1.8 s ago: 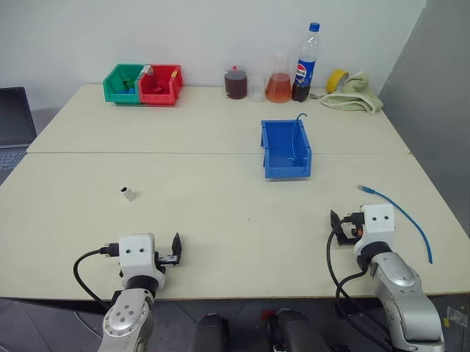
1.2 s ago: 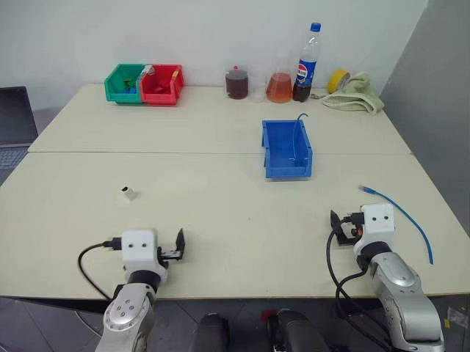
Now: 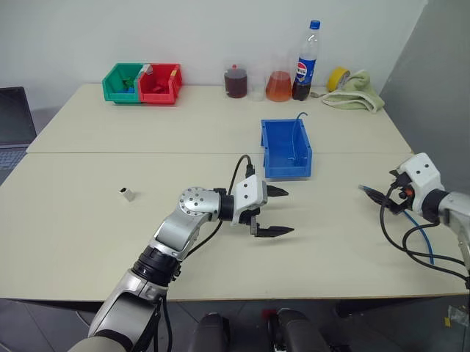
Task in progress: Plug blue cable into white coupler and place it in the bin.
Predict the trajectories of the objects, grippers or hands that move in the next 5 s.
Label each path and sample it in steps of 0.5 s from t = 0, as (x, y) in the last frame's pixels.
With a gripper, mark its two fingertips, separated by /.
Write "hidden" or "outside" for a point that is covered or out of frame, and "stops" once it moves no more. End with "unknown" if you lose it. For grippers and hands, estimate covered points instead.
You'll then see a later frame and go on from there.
blue network cable: (403, 215) (403, 215) (403, 215) (402, 216) (399, 218) (320, 210) (259, 212) (253, 221) (248, 231) stops
white coupler: (128, 194) (128, 194) (128, 194) (127, 194) (126, 195) (123, 197) (126, 195) (123, 196) (120, 197) stops
left gripper: (289, 194)/(295, 230) (286, 199)/(291, 235) (284, 203)/(289, 239) (282, 203)/(287, 238) (279, 202)/(284, 237) (229, 213)/(247, 241) (168, 257)/(202, 266) (162, 255)/(196, 264) (155, 253)/(191, 261) (154, 245)/(189, 256) (187, 207)/(201, 234)
right gripper: (363, 188)/(389, 172) (365, 202)/(385, 186) (368, 208)/(385, 194) (373, 205)/(385, 197) (378, 203)/(380, 200) (295, 198)/(297, 194) (236, 205)/(237, 201) (228, 217)/(230, 211) (221, 230)/(223, 221) (230, 227)/(239, 199) (266, 246)/(267, 213)

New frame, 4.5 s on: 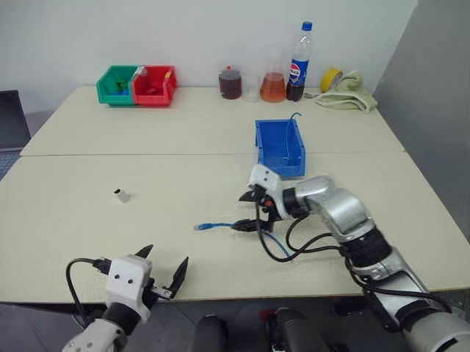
blue network cable: (248, 231) (248, 231) (248, 231) (248, 231) (248, 232) (266, 170) (292, 103) (308, 111) (311, 114) (310, 117) (311, 120)
left gripper: (154, 245)/(189, 256) (187, 207)/(201, 234) (196, 213)/(202, 233) (197, 222)/(199, 234) (198, 230)/(198, 235) (217, 192)/(218, 196) (240, 162)/(242, 164) (252, 169)/(253, 172) (252, 172)/(254, 174) (251, 173)/(253, 175) (252, 177)/(253, 179)
right gripper: (230, 227)/(239, 199) (266, 246)/(267, 213) (267, 240)/(270, 207) (268, 234)/(275, 203) (269, 230)/(278, 199) (271, 224)/(280, 197) (272, 168)/(280, 166) (253, 159)/(260, 163) (254, 159)/(260, 163) (253, 163)/(258, 165) (253, 166)/(256, 168)

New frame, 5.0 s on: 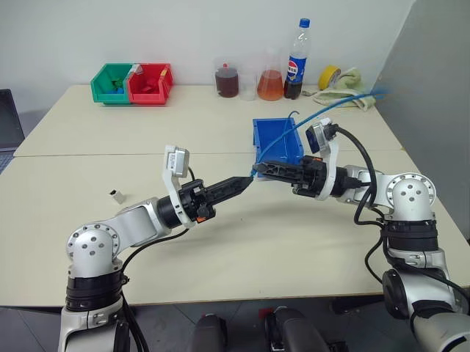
blue network cable: (311, 120) (308, 120) (305, 118) (302, 117) (297, 114) stops
left gripper: (252, 177)/(253, 179) (253, 177)/(254, 180) (203, 194)/(220, 194) (141, 214)/(177, 213) (107, 223)/(148, 215) (96, 216)/(137, 210) (94, 205)/(133, 204) (96, 199)/(134, 200) (97, 196)/(134, 198) (99, 194)/(135, 200) (101, 193)/(136, 201)

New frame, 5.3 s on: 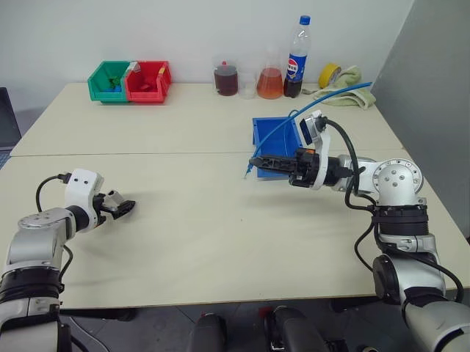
white coupler: (115, 197) (115, 197) (115, 197) (115, 197) (118, 198) (161, 193) (198, 202) (208, 214) (204, 217) stops
left gripper: (102, 192)/(136, 202) (103, 192)/(135, 205) (104, 193)/(134, 207) (106, 194)/(134, 208) (114, 199)/(127, 206) (157, 192)/(166, 199) (193, 198)/(200, 208) (203, 209)/(208, 221) (200, 212)/(205, 224) (202, 210)/(202, 228) (195, 205)/(196, 232)

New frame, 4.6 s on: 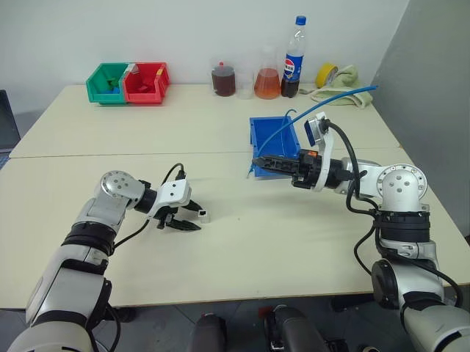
blue network cable: (303, 116) (302, 116) (292, 125) (292, 125) (293, 124) (293, 123) (294, 122) (295, 121) (296, 115) (295, 120) (285, 152)
white coupler: (203, 217) (203, 217) (207, 216) (206, 216) hidden hidden hidden hidden (235, 218) (233, 224) (230, 232)
left gripper: (203, 210)/(201, 229) (193, 204)/(195, 232) (188, 227)/(211, 246) (182, 222)/(217, 229) (182, 218)/(222, 219) (184, 216)/(223, 217) (192, 216)/(218, 217) (204, 217)/(216, 218) (224, 214)/(235, 224) (230, 219)/(239, 232) (228, 227)/(236, 241)
right gripper: (252, 161)/(254, 162) (251, 161)/(253, 163) (245, 169)/(248, 171) (247, 172)/(250, 173) (249, 172)/(251, 173) (249, 172)/(251, 173) (250, 171)/(252, 172) (250, 169)/(252, 171) (249, 165)/(251, 166) (246, 171)/(249, 170) (235, 193)/(237, 190)

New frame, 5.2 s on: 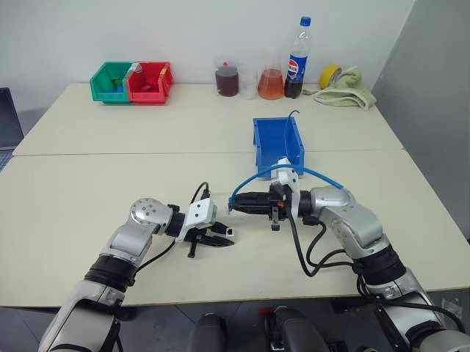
blue network cable: (280, 170) (274, 196) (270, 204) (269, 203) (267, 203) (265, 204) (262, 208) (260, 214) stops
left gripper: (228, 230)/(235, 243) (228, 230)/(235, 242) (228, 230)/(235, 243) (228, 230)/(235, 243) (227, 230)/(234, 243) (227, 230)/(234, 243) (227, 231)/(234, 243) (226, 231)/(233, 243) (226, 231)/(233, 244) (226, 231)/(232, 247) (225, 231)/(228, 258)
right gripper: (228, 205)/(231, 201) (227, 220)/(229, 216) (228, 226)/(230, 223) (228, 225)/(230, 221) (228, 225)/(230, 221) (228, 225)/(229, 221) (227, 227)/(228, 223) (227, 229)/(228, 225) stops

